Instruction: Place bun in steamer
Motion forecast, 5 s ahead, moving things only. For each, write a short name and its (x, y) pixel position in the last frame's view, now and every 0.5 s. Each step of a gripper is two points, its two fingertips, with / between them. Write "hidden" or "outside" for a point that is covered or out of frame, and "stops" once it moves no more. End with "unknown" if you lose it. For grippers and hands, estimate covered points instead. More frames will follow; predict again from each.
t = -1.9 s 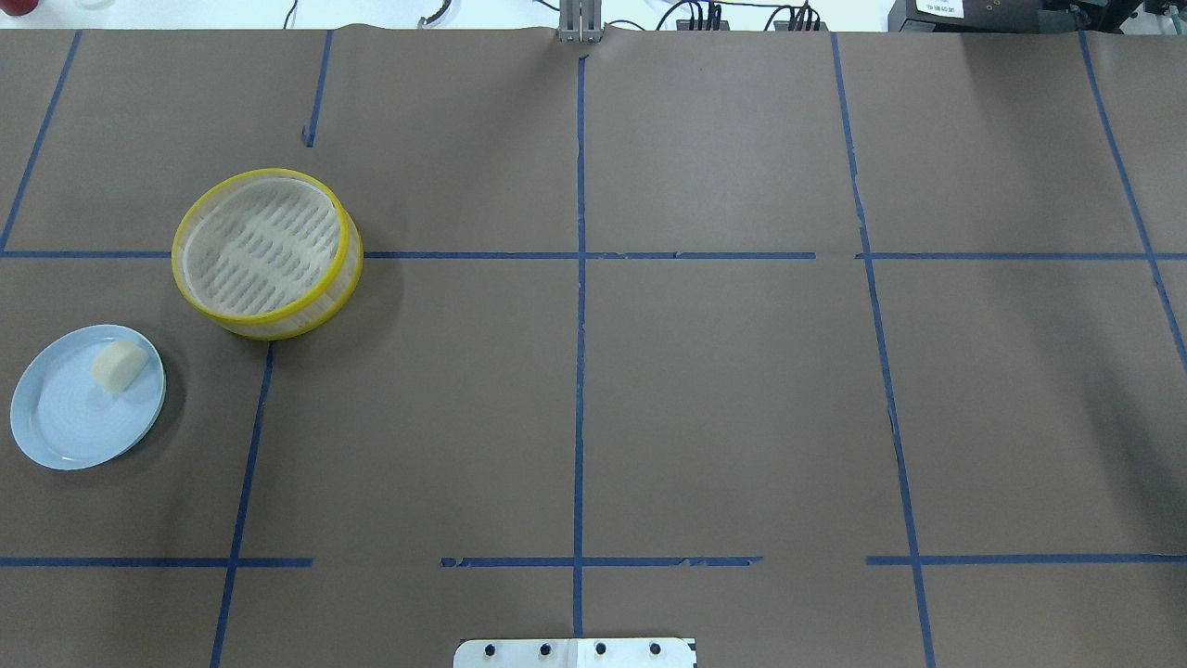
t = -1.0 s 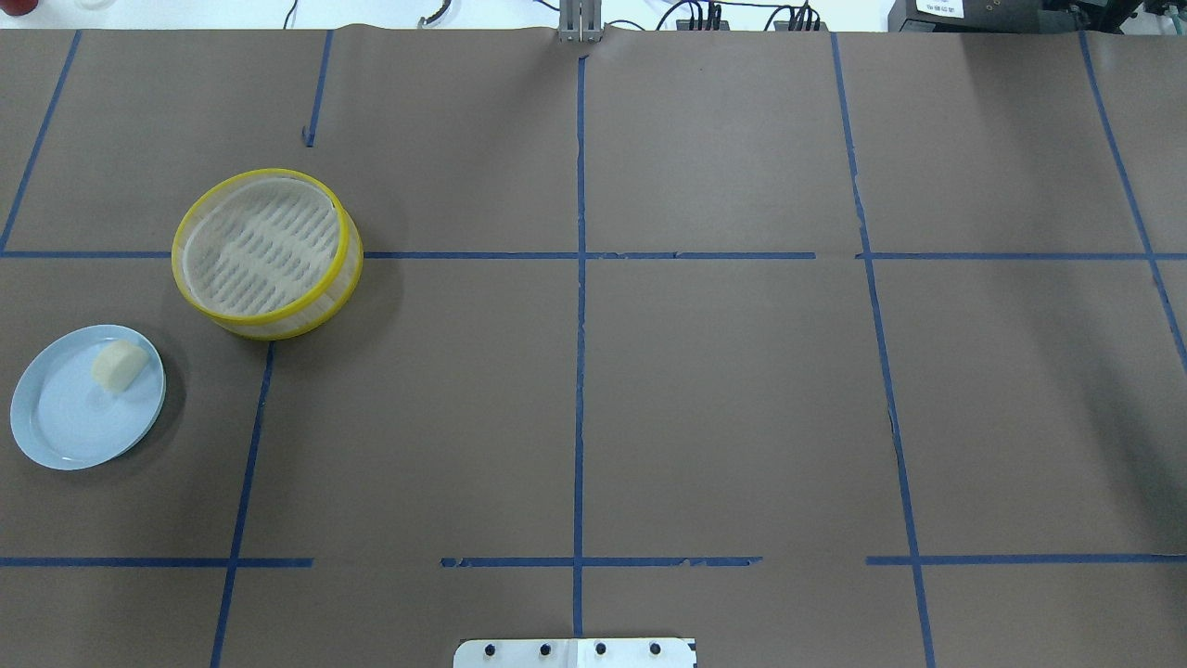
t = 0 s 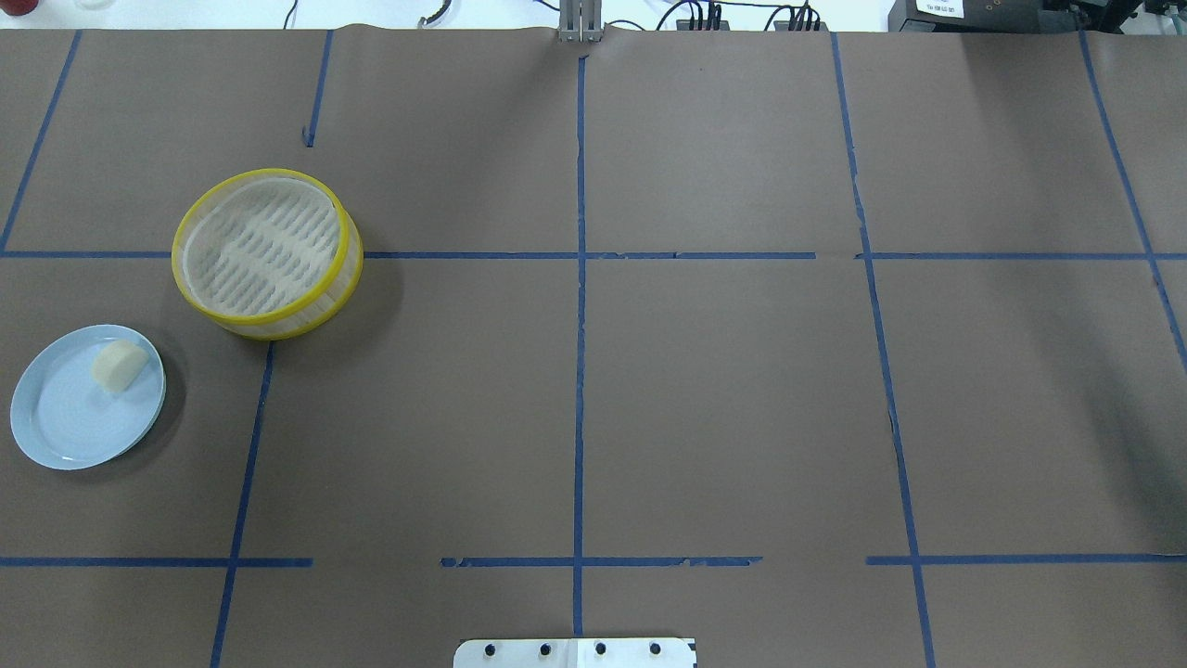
white bun: (119, 366) (119, 366) (119, 366) (119, 366) (119, 366) (119, 366) (119, 366) (119, 366) (105, 371) (33, 342) (15, 242)
robot's left gripper: outside outside/(26, 280) (23, 319)/(96, 322) (47, 344)/(117, 348) (68, 365)/(136, 371) (73, 367)/(138, 374) (85, 366)/(138, 372) (102, 370)/(125, 372) (102, 369)/(118, 371) (25, 364)/(43, 368) outside

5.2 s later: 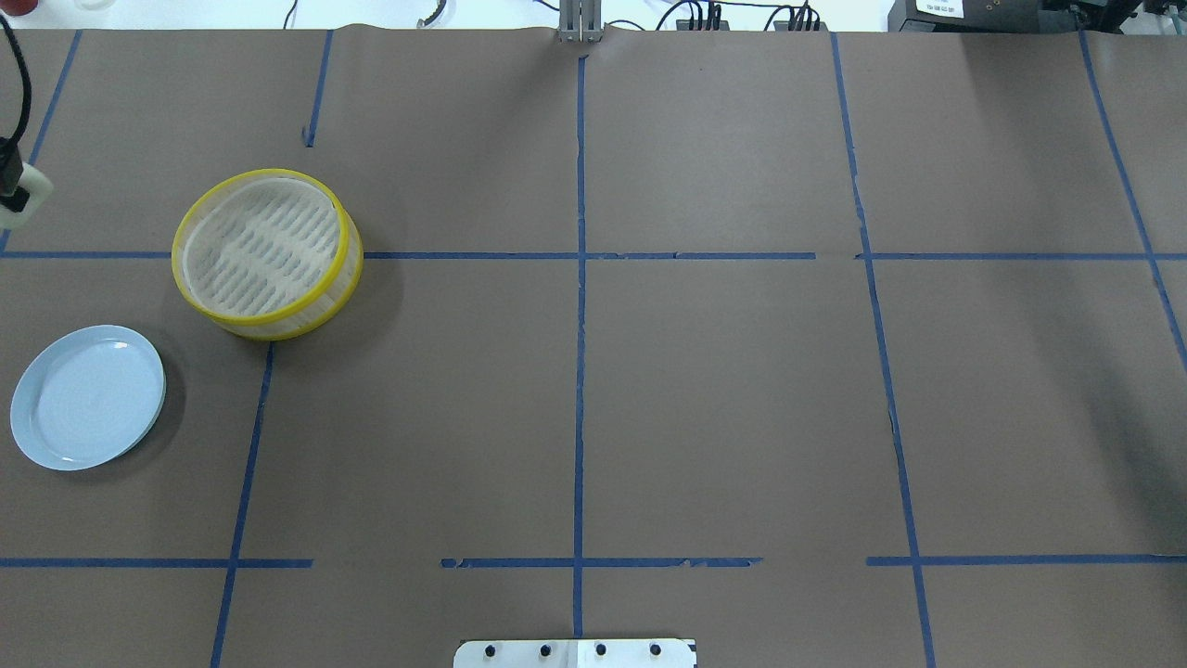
white bun: (22, 197) (161, 197) (236, 223) (247, 234) (260, 248) (268, 256) stops
robot's left gripper: outside/(12, 214) (159, 200)/(180, 203) (225, 230)/(243, 233) (235, 242)/(251, 244) (247, 254)/(265, 256) (248, 256)/(277, 260) (227, 243)/(292, 251) (111, 172)/(186, 182) outside outside outside

